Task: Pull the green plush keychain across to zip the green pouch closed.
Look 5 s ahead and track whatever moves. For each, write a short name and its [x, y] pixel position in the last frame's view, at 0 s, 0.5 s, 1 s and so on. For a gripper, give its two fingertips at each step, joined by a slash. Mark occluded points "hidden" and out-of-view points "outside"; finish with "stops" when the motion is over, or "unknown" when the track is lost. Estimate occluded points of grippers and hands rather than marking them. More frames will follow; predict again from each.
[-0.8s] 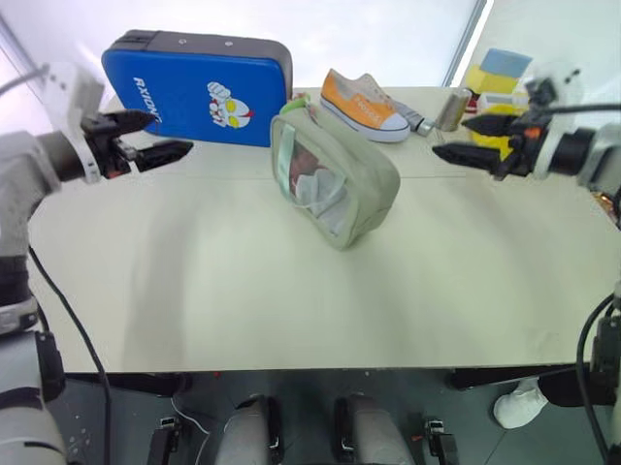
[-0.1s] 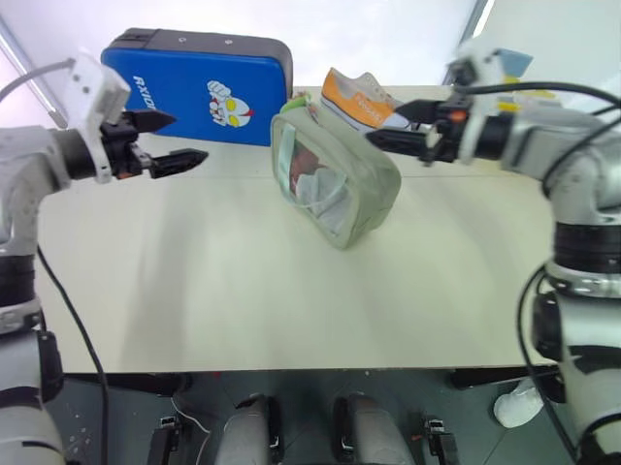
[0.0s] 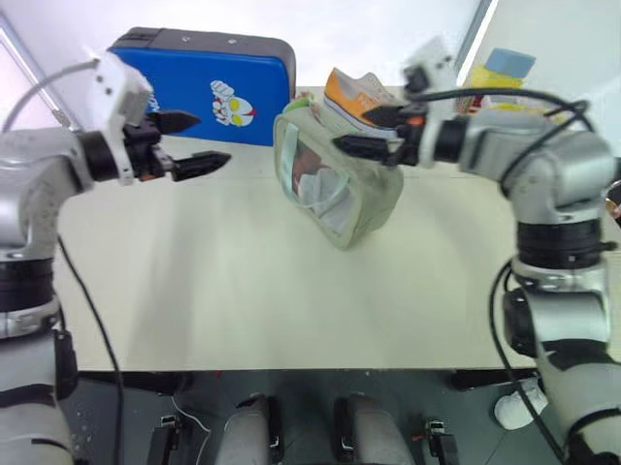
green pouch with clear window: [335, 175] [333, 174] [313, 183] [298, 200] [299, 209] stops
green plush keychain: [295, 105] [294, 104] [259, 119] [225, 150] [217, 174] [217, 180] [218, 177] [220, 175] [242, 139] [290, 165] [286, 163]
left gripper: [201, 120]/[232, 156] [208, 135]/[239, 173] [181, 129]/[216, 168] [166, 122]/[202, 162] [174, 125]/[208, 165] [184, 136]/[213, 169] [197, 150]/[216, 172] [213, 168]/[219, 174] [231, 121]/[237, 130] [250, 116]/[276, 163] [231, 170]/[244, 192]
right gripper: [361, 114]/[332, 141] [338, 152]/[334, 163] [335, 172]/[330, 182] [337, 190]/[327, 204] [339, 190]/[338, 219] [346, 186]/[347, 218] [355, 191]/[352, 211] [362, 196]/[356, 204] [365, 192]/[358, 201] [363, 190]/[356, 200] [359, 187]/[352, 197]

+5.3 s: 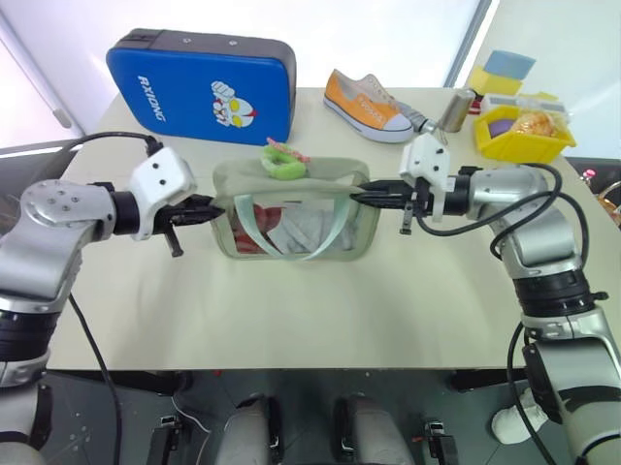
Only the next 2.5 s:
green plush keychain: [284, 162] [285, 162] [288, 162] [290, 161] [425, 150] hidden
right gripper: [356, 186]/[349, 196] [358, 157]/[349, 192] [286, 151]/[278, 185] [294, 162]/[285, 173] [418, 140]/[412, 148] [378, 223]/[376, 230]

